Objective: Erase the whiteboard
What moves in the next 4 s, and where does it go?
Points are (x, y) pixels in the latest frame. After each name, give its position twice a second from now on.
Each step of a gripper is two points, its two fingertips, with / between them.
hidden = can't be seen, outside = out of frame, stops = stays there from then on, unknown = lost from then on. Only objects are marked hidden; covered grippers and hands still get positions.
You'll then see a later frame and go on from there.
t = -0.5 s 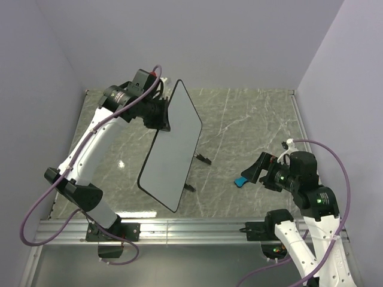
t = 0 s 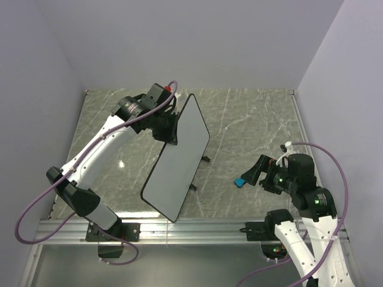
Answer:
black-framed whiteboard: (178, 160) (176, 157) (175, 154) (175, 151) (177, 149) (175, 150) stops
robot's left gripper: (176, 142)/(177, 142) (181, 134)/(183, 135) (168, 132)/(174, 134) (162, 131)/(171, 133) (157, 128)/(171, 130) (152, 132)/(170, 134) (139, 134)/(161, 138) (132, 130)/(154, 134) (123, 107)/(149, 104)
robot's right gripper: (242, 175)/(259, 182) (243, 176)/(260, 182) (243, 173)/(261, 180) (241, 168)/(259, 175) (240, 149)/(255, 155) (239, 143)/(253, 149) (238, 142)/(252, 147) stops

